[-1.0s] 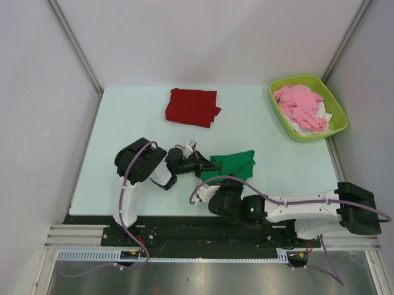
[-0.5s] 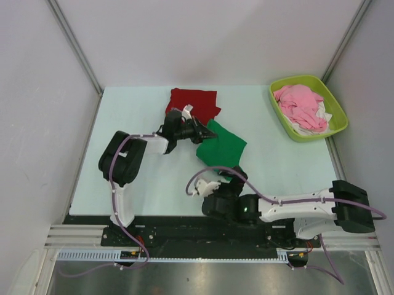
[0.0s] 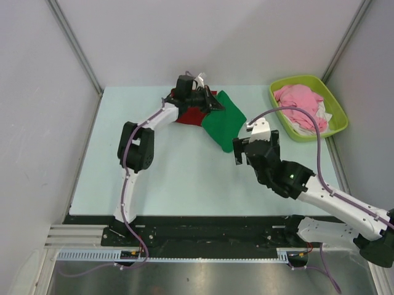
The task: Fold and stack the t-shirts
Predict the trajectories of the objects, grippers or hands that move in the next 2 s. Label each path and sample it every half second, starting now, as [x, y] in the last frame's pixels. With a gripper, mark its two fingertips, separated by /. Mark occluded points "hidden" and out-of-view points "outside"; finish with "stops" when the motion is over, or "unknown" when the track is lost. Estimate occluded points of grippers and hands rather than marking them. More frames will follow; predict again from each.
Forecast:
green folded t-shirt: [223, 121] [204, 112] [188, 106] stops
robot's left gripper: [224, 108]/[224, 108] [203, 91]/[203, 91] [179, 95]/[179, 95] [160, 108]/[170, 98] [150, 139]/[164, 130]
robot's right gripper: [239, 148]/[264, 142] [226, 163]/[248, 155] [219, 166]/[240, 158] [222, 163]/[243, 157] [235, 142]/[256, 143]

